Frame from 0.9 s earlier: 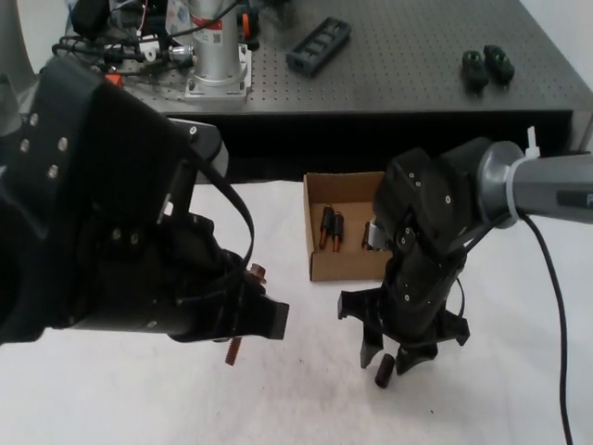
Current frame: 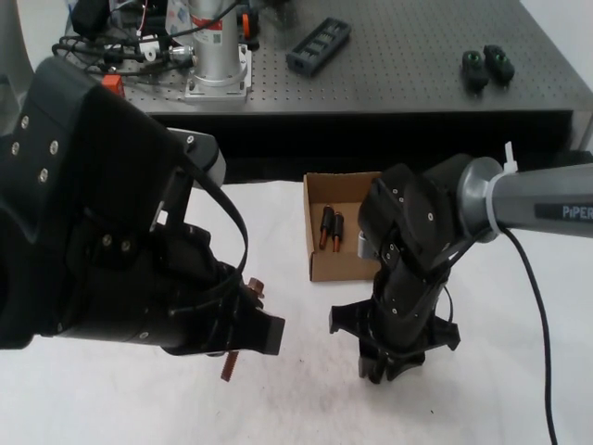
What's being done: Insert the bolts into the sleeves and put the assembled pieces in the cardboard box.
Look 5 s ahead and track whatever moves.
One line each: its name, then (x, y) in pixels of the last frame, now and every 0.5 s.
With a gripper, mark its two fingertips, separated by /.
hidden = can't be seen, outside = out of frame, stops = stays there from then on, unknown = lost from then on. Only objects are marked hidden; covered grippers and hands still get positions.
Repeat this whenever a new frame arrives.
copper-colored bolt: (241, 329) (255, 337) (342, 273) (355, 258) (356, 255) (359, 265) hidden hidden (355, 245) stops
black cylindrical sleeve: (379, 368) (378, 365) (399, 321) (369, 382) (356, 337) (359, 290) hidden hidden (354, 242) stops
left gripper: (246, 324)/(235, 319) (260, 329)/(250, 324) (356, 255)/(349, 248) (370, 235)/(365, 229) (370, 232)/(364, 225) (378, 239)/(367, 230) (299, 274)/(286, 243) (159, 326)/(154, 261) (105, 425)/(83, 366) (94, 443)/(66, 394) (93, 443)/(63, 401)
right gripper: (363, 375)/(391, 378) (367, 374)/(379, 378) (390, 324)/(400, 318) (362, 390)/(365, 379) (349, 346)/(353, 334) (352, 299)/(356, 287) (375, 225)/(383, 220) (359, 212)/(373, 212) (357, 222)/(380, 220) (423, 264)/(442, 261) (505, 315)/(517, 310)

